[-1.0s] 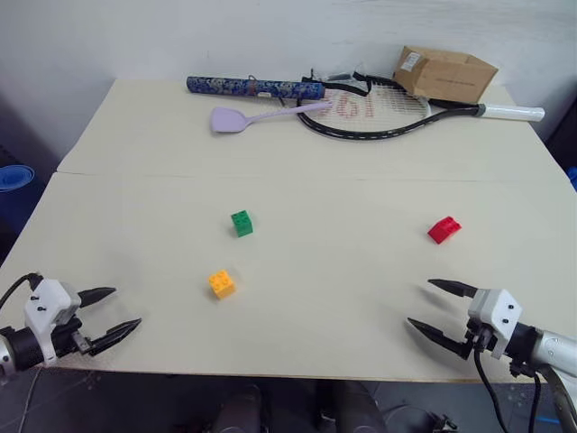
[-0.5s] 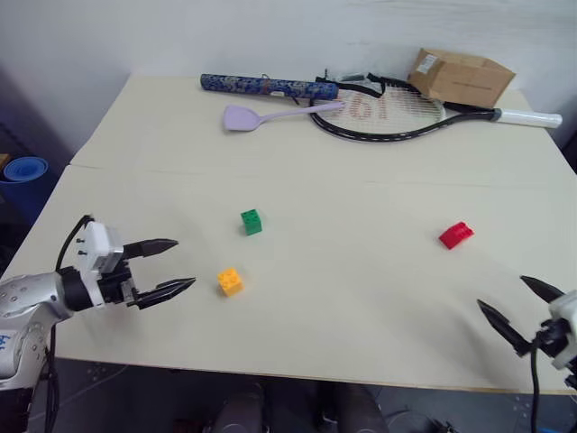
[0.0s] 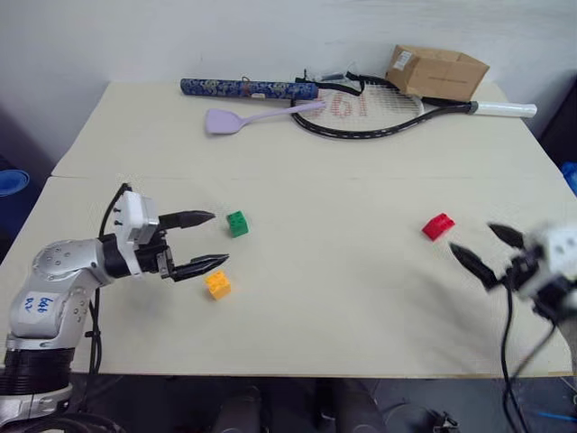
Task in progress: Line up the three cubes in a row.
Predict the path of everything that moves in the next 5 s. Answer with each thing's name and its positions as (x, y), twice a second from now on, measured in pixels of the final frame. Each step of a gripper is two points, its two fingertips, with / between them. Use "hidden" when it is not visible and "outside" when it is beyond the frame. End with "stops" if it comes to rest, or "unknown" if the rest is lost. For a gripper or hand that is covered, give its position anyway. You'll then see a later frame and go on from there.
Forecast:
red cube brick: (438, 226) (424, 252) (394, 279) (374, 287) stops
green cube brick: (237, 224) (245, 222) (247, 220) (242, 221) (243, 221) (249, 219) (250, 219) (281, 241) (317, 276) stops
yellow cube brick: (217, 285) (225, 282) stops
left gripper: (215, 216)/(229, 255) (223, 221)/(237, 262) (223, 228)/(236, 268) (212, 233)/(224, 272) (134, 243)/(156, 270) (185, 209)/(203, 235) (244, 211)/(256, 230) (283, 236)/(286, 251) (317, 259)/(313, 282) (305, 238)/(301, 272) (143, 254)/(158, 289)
right gripper: (488, 225)/(449, 244) (429, 231)/(407, 251) (382, 268)/(377, 288) (354, 280)/(358, 300) (402, 239)/(392, 282) (436, 237)/(413, 279) (428, 241)/(404, 282) (430, 257)/(408, 298) (430, 268)/(412, 313) (426, 266)/(408, 311) (366, 256)/(359, 309)

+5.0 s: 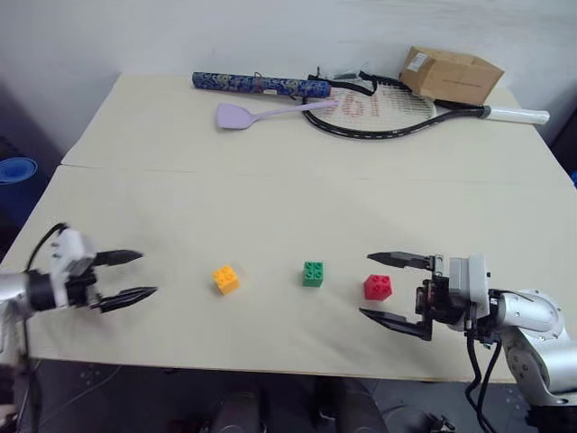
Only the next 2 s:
yellow cube brick: (225, 280) (229, 279) (232, 272) (243, 266) (254, 274)
left gripper: (143, 254)/(158, 289) (206, 262)/(225, 297) (227, 253)/(242, 277) (246, 255)/(249, 275) (258, 262)/(258, 284)
right gripper: (366, 256)/(359, 309) (368, 258)/(362, 310) (382, 262)/(372, 312) (391, 264)/(378, 312) (395, 265)/(381, 312)

